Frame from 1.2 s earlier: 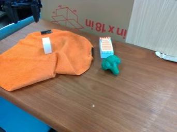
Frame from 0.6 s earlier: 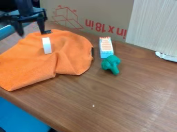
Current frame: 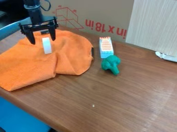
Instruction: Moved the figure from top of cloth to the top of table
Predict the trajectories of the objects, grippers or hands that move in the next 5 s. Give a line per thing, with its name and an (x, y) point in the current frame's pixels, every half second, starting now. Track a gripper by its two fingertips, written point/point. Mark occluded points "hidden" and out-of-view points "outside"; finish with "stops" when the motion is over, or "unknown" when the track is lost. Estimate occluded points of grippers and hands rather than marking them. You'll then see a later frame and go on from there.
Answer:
white rectangular block: (47, 45) (47, 45) (47, 46) (48, 44) (60, 39) (71, 41) (90, 26) (110, 33) (127, 50) (133, 63) (139, 75)
orange cloth: (45, 58) (45, 58) (45, 59) (47, 64) (53, 69) (57, 70) stops
black robot gripper: (33, 44)/(54, 41) (37, 45)/(56, 41) (40, 48)/(54, 45) (43, 47)/(54, 45) (54, 41)/(66, 42) (66, 43)/(77, 46) (83, 27)/(95, 31) (104, 32)/(115, 35) (122, 50)/(133, 53) (125, 63)/(139, 68) (129, 76)/(145, 82)

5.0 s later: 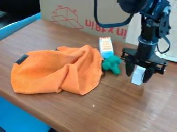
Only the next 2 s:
black robot gripper: (129, 76)/(145, 82) (106, 58)/(128, 65) (86, 35)/(109, 40) (84, 33)/(107, 38) (84, 33)/(106, 39)

